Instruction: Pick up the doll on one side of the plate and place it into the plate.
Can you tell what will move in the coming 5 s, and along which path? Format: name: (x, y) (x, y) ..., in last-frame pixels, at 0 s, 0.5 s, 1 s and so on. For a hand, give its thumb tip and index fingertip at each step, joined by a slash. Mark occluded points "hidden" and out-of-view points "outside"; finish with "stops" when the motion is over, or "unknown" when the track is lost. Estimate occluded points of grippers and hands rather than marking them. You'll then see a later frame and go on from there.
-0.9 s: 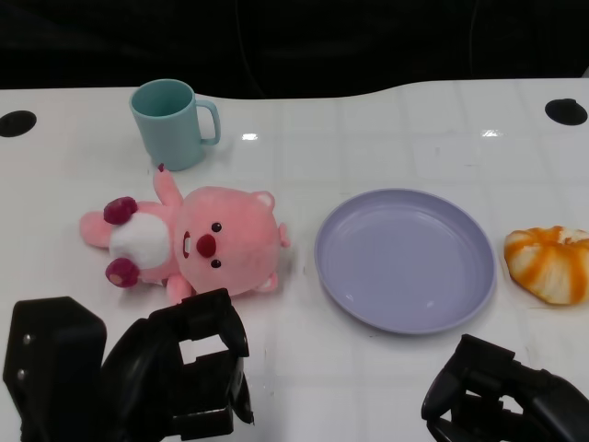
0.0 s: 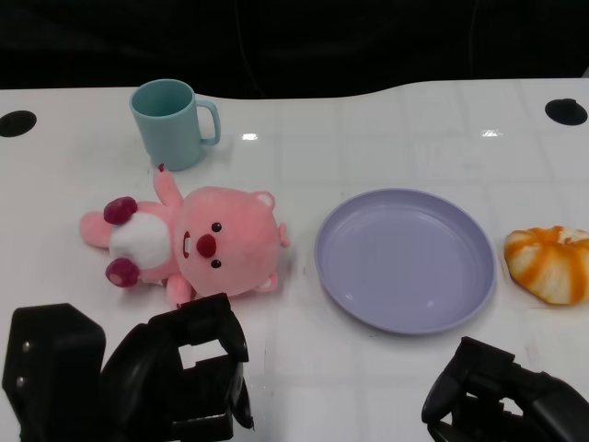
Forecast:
pink plush doll: (191, 239) (191, 239) (191, 239) (191, 239) (191, 239) (193, 237) (197, 234) (194, 234) (193, 243) (225, 232) (258, 221)
left robot hand: (250, 426)/(246, 359) (228, 375)/(227, 290) (206, 324)/(209, 220) (184, 273)/(190, 151) (178, 272)/(179, 164) (175, 269)/(183, 183) (174, 265)/(189, 199) (169, 266)/(184, 201) (168, 274)/(180, 202) (198, 259)/(210, 191) (228, 245)/(240, 181)
right robot hand: (440, 440)/(425, 420) (440, 440)/(425, 424) (440, 440)/(425, 428) (440, 440)/(424, 432) (441, 440)/(425, 438) (444, 440)/(428, 440) (446, 440)/(431, 440) (446, 440)/(430, 440) (444, 440)/(427, 440) (438, 440)/(422, 439) (433, 440)/(418, 436)

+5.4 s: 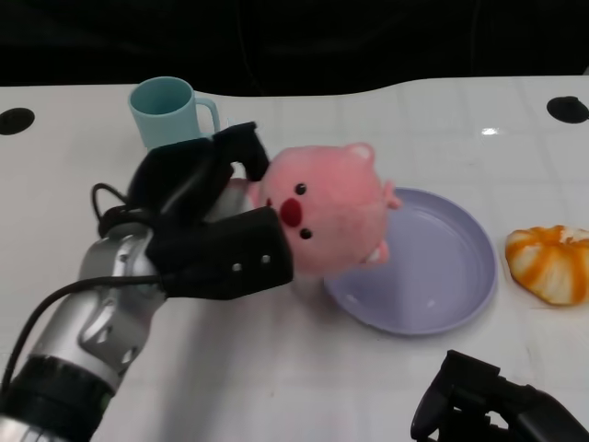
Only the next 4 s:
pink plush doll: (283, 213) (336, 225) (388, 238) (418, 246) (414, 249) (410, 252) stops
left robot hand: (252, 234)/(263, 173) (306, 238)/(318, 176) (359, 242)/(374, 179) (383, 246)/(398, 176) (362, 250)/(377, 164) (341, 254)/(355, 152) (314, 286)/(323, 182) (277, 360)/(274, 272) (248, 419)/(235, 344)
right robot hand: (429, 440)/(414, 435) (425, 440)/(409, 437) (420, 440)/(404, 439) (419, 440)/(403, 440) (421, 440)/(406, 438) (424, 440)/(409, 436) (426, 440)/(411, 434) (428, 440)/(414, 429) (430, 440)/(416, 424)

